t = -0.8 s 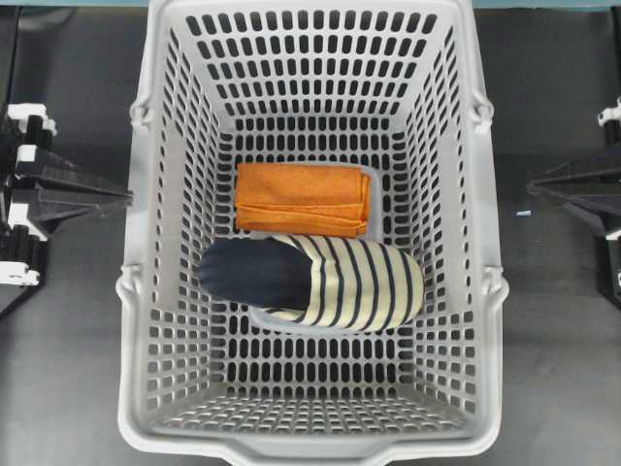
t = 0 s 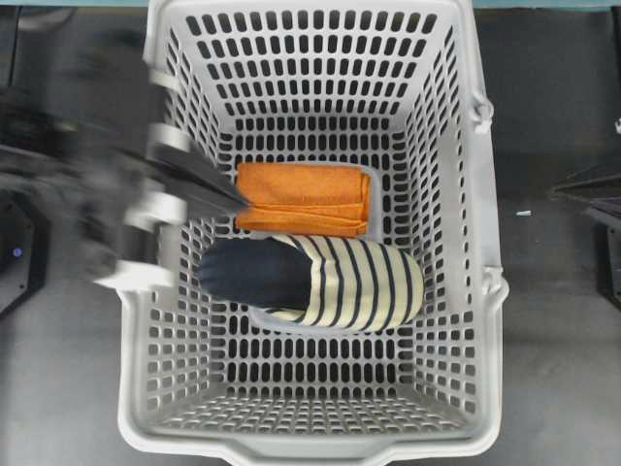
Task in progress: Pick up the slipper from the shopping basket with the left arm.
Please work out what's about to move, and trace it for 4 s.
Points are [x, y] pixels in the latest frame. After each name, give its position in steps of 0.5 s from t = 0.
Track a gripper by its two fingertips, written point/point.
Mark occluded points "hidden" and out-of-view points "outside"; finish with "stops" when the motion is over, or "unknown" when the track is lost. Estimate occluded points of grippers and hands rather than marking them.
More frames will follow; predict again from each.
striped slipper with navy insole: [311, 282] [311, 282] [311, 282] [309, 285] [306, 288] [314, 271] [320, 256] [319, 247] [317, 248]
left gripper: [248, 202]/[245, 208] [281, 204]/[270, 288] [303, 220]/[296, 307] [307, 232]/[299, 309] [310, 244]/[303, 311] [314, 228]/[307, 290] [317, 213]/[312, 274] [315, 207]/[313, 265] [313, 208]/[312, 266]

